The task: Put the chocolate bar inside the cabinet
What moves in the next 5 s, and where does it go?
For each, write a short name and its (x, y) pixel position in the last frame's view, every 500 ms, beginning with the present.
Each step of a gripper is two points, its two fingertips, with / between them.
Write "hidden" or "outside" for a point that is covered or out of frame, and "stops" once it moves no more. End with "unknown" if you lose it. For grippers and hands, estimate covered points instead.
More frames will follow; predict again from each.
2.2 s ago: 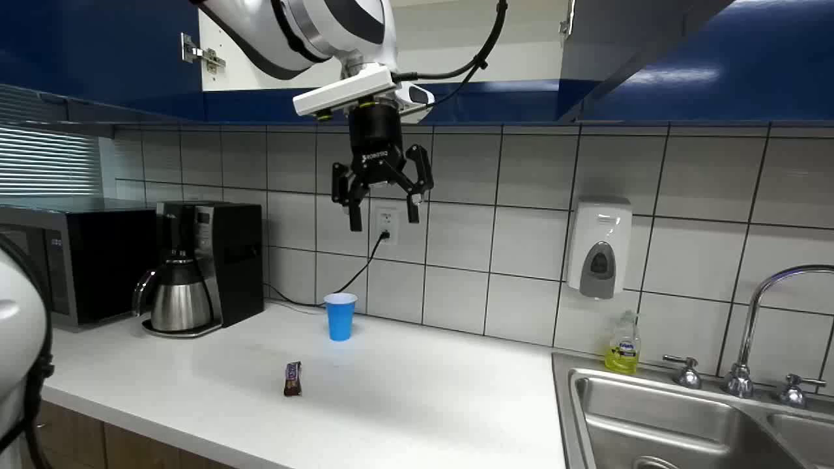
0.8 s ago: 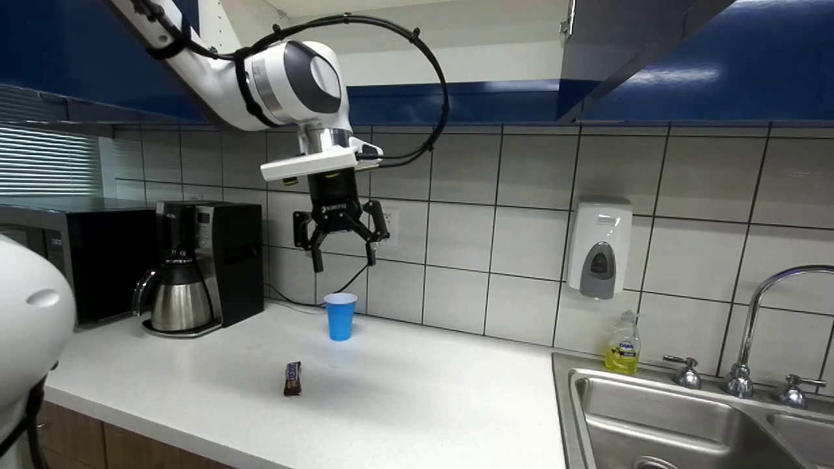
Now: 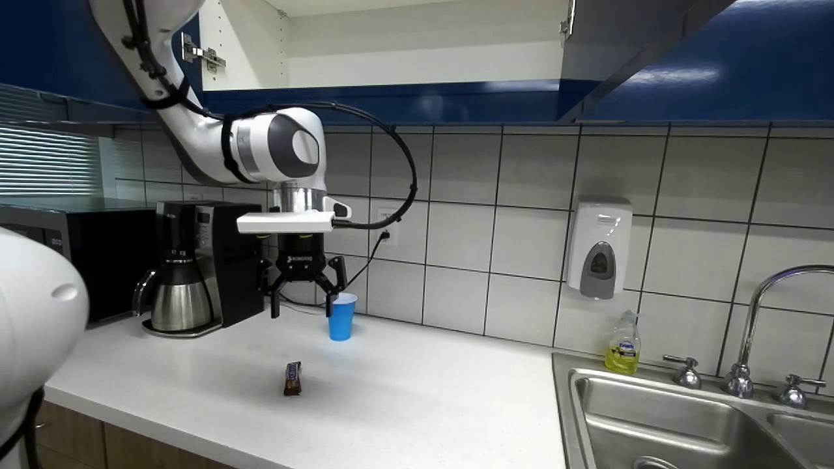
gripper: (329, 315)/(279, 318) (315, 345)/(264, 348) (307, 369)/(256, 373) (305, 365)/(256, 369) (308, 355)/(261, 360) (308, 356)/(261, 360) (310, 360)/(265, 364) (309, 366)/(265, 370) (311, 367)/(269, 373) (310, 375)/(269, 380) (311, 375)/(270, 380)

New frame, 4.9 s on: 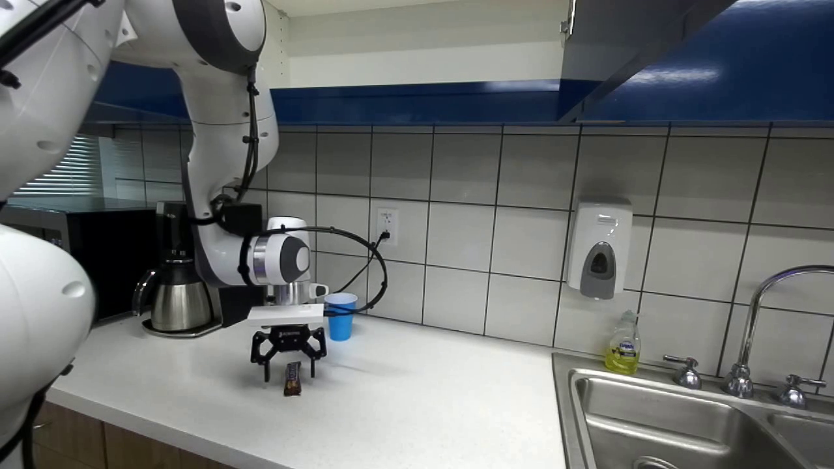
brown wrapped chocolate bar: (292, 379) (292, 379) (292, 379) (287, 379) (284, 372) (281, 360) (271, 355) (257, 352) (256, 316) (256, 267) (251, 224)
gripper: (311, 375)/(269, 380) (312, 374)/(270, 380) (304, 382)/(277, 385) (296, 386)/(280, 388) (293, 381)/(278, 383) (289, 364)/(275, 366) (280, 364)/(265, 365) (265, 364)/(249, 364) (264, 319)/(248, 318) (260, 270)/(244, 270) (255, 234)/(240, 234)

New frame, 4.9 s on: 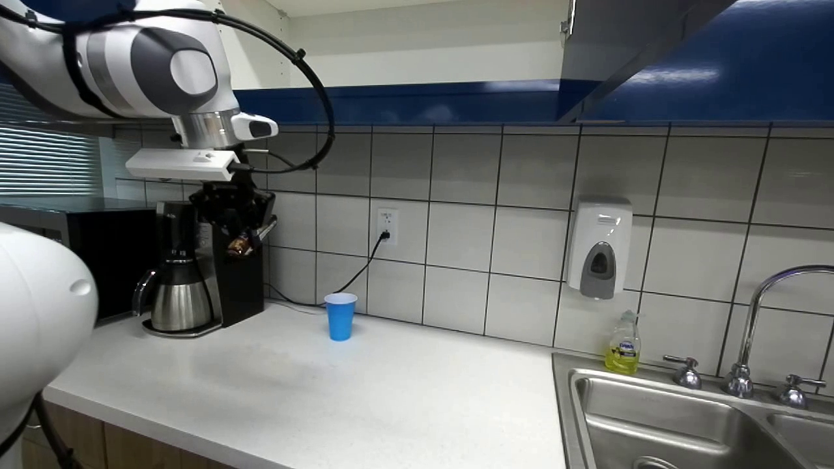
brown wrapped chocolate bar: (252, 238) (249, 184) (255, 139) (278, 108) (285, 90) (285, 67) (293, 51) (311, 44) (332, 50) (342, 66) (348, 77)
gripper: (256, 245)/(240, 245) (253, 191)/(237, 191) (256, 146)/(241, 145) (284, 118)/(270, 117) (289, 98)/(276, 97) (288, 75)/(276, 74) (296, 60)/(284, 58) (313, 55)/(302, 54) (333, 58)/(322, 57) (344, 75)/(334, 74) (350, 88)/(340, 87)

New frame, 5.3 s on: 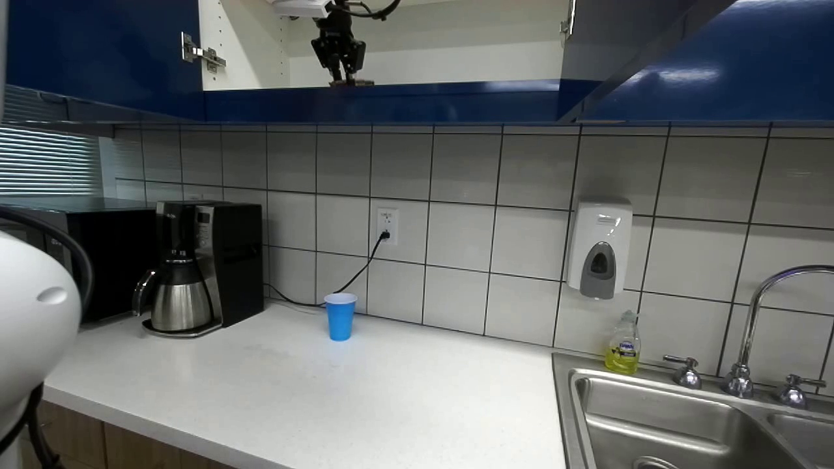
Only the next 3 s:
gripper: (353, 90)/(341, 88) (362, 90)/(335, 86) (365, 85)/(336, 82) (363, 72)/(333, 70) (348, 73)/(316, 71) (313, 102)/(274, 102) (279, 176)/(230, 176)

